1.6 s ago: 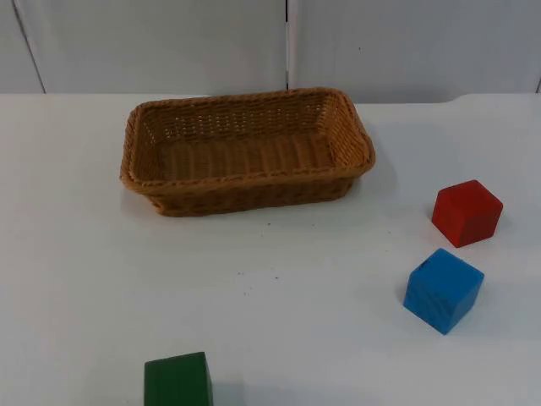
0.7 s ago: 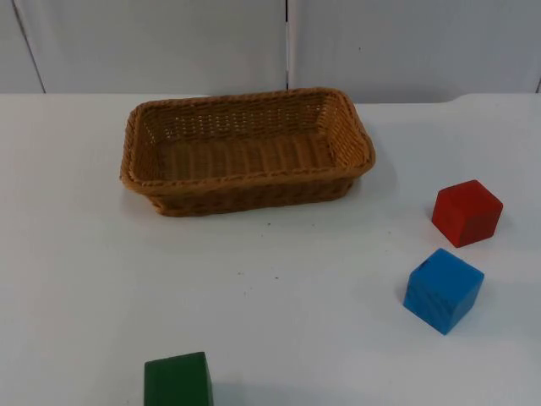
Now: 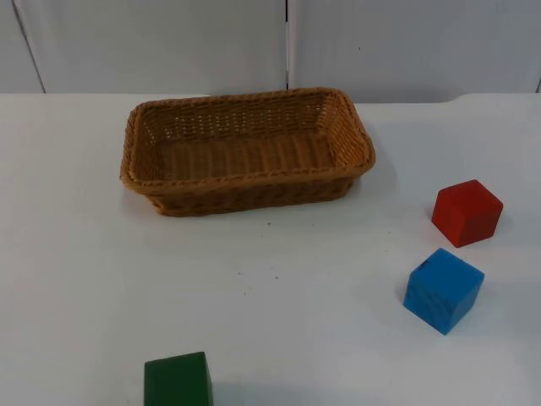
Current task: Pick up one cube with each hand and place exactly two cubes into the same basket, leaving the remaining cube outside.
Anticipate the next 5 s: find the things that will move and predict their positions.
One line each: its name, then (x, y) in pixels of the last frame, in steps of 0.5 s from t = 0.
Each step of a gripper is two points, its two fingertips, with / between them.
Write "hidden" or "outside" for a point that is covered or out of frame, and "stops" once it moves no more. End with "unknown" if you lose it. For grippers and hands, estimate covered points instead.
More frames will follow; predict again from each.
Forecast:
green cube: (178, 389) (178, 389) (178, 389) (178, 389) (178, 389) (178, 389) (178, 389) (178, 389) (178, 389) (178, 389) (172, 338)
blue cube: (444, 290) (444, 290) (444, 290) (444, 290) (444, 290) (444, 290) (444, 290) (444, 290) (444, 290) (444, 290) (443, 233)
robot's left gripper: outside outside outside outside outside/(36, 282) (63, 324)/(156, 342) (89, 362)/(182, 371) (134, 381)/(228, 387) (134, 403)/outside (135, 399)/(226, 403) (158, 395)/(208, 396)
robot's right gripper: outside outside outside (495, 225)/outside (452, 218)/(511, 183) (435, 264)/(482, 219) (422, 271)/(468, 226) (413, 285)/(458, 240) (410, 315)/(455, 270) (413, 329)/(453, 288) (421, 290)/(445, 266)

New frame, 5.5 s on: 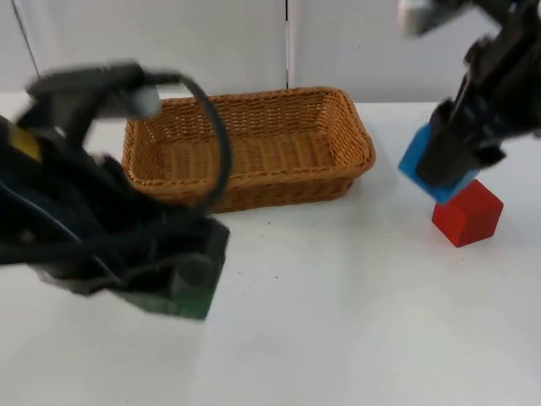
green cube: (165, 274) (158, 221) (157, 208) (147, 184) (118, 165) (135, 132) (175, 106) (191, 100) (180, 113) (175, 133) (178, 145)
blue cube: (441, 161) (447, 113) (441, 97) (429, 87) (412, 93) (395, 105) (369, 110) (337, 106) (316, 107) (315, 119) (313, 134)
robot's left gripper: (157, 278)/(209, 282) (141, 219)/(195, 222) (139, 206)/(192, 212) (136, 176)/(189, 180) (87, 162)/(139, 160) (117, 128)/(167, 128) (185, 101)/(229, 103) (170, 97)/(209, 98) (178, 116)/(213, 118) (166, 135)/(200, 135) (168, 142)/(201, 142)
robot's right gripper: (431, 178)/(459, 155) (439, 131)/(470, 109) (428, 109)/(461, 90) (418, 99)/(453, 81) (405, 93)/(440, 76) (379, 127)/(411, 110) (348, 110)/(379, 95) (324, 124)/(352, 108) (290, 109)/(316, 95) (300, 129)/(326, 117) (300, 140)/(326, 128)

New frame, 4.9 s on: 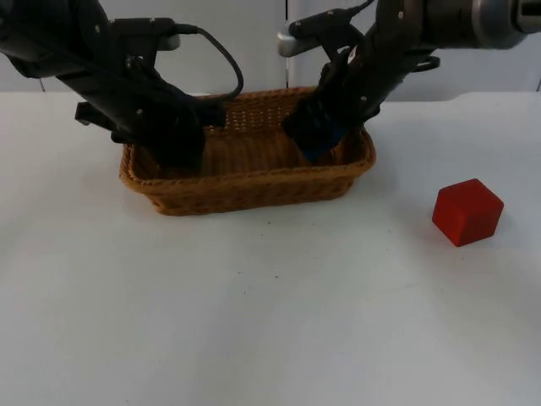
blue cube: (315, 133) (305, 140) stops
robot's left gripper: (168, 141)/(201, 142) (164, 145)/(209, 144) (157, 85)/(205, 81) (139, 18)/(193, 13) outside outside outside outside outside outside outside
robot's right gripper: (300, 140)/(326, 128) (294, 135)/(330, 118) (300, 51)/(342, 34) outside outside outside outside outside (499, 6)/outside outside outside

